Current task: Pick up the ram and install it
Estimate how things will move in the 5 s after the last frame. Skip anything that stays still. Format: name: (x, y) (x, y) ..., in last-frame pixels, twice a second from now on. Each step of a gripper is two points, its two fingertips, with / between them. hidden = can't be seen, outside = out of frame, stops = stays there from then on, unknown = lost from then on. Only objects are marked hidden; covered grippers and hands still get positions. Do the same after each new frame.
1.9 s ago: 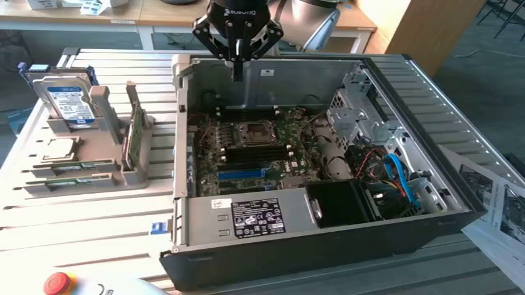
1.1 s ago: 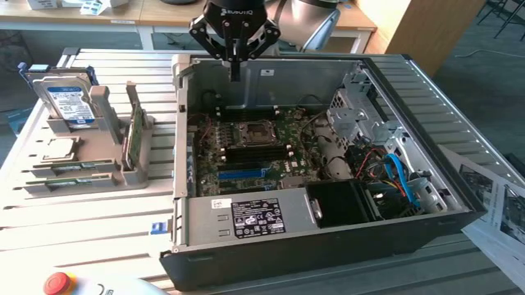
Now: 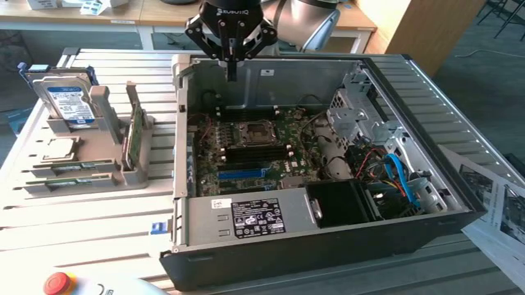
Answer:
gripper: (230, 79)/(230, 79) (228, 79)/(228, 79) (226, 79)/(226, 79) (225, 79)/(225, 79) (224, 79)/(224, 79) (222, 79)/(222, 79) (220, 79)/(220, 79) (218, 79)/(218, 79) (215, 78)/(215, 78) (213, 78)/(213, 78) (210, 78)/(210, 78)

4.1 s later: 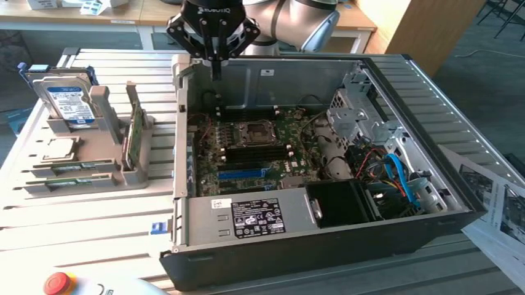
gripper: (215, 78)/(215, 78) (212, 78)/(212, 78) (209, 78)/(209, 78) (206, 78)/(206, 78) (203, 77)/(203, 77) (200, 77)/(200, 77) (198, 76)/(198, 76) (195, 75)/(195, 75) (191, 74)/(191, 74) (187, 74)/(187, 74) (183, 74)/(183, 74)

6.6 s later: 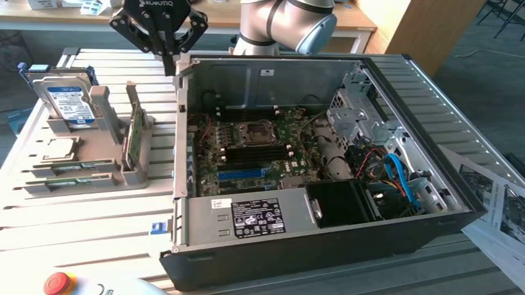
gripper: (169, 74)/(169, 74) (166, 73)/(166, 73) (162, 73)/(162, 73) (159, 72)/(159, 72) (155, 72)/(155, 72) (151, 71)/(151, 71) (147, 71)/(147, 71) (143, 71)/(143, 71) (139, 70)/(139, 70) (135, 69)/(134, 69) (130, 69)/(130, 69)

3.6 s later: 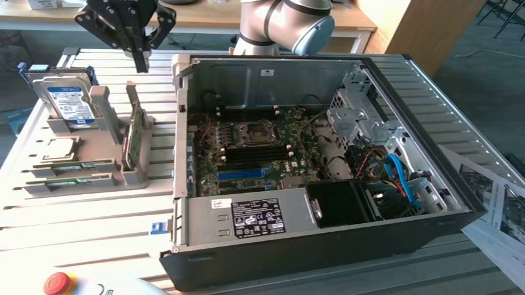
gripper: (142, 70)/(142, 70) (138, 70)/(138, 70) (134, 69)/(134, 69) (130, 69)/(129, 69) (125, 68)/(125, 68) (121, 68)/(121, 68) (117, 67)/(117, 67) (112, 67)/(111, 67) (106, 67)/(106, 67) (100, 66)/(100, 66) (94, 66)/(93, 66)

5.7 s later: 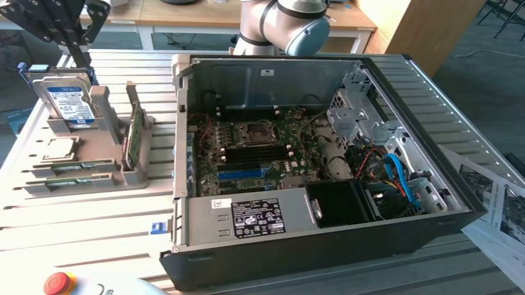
gripper: (85, 66)/(85, 66) (79, 66)/(79, 66) (72, 65)/(72, 65) (66, 65)/(66, 65) (61, 65)/(60, 65) (55, 65)/(55, 65) (49, 65)/(49, 65) (47, 65)/(47, 65) stops

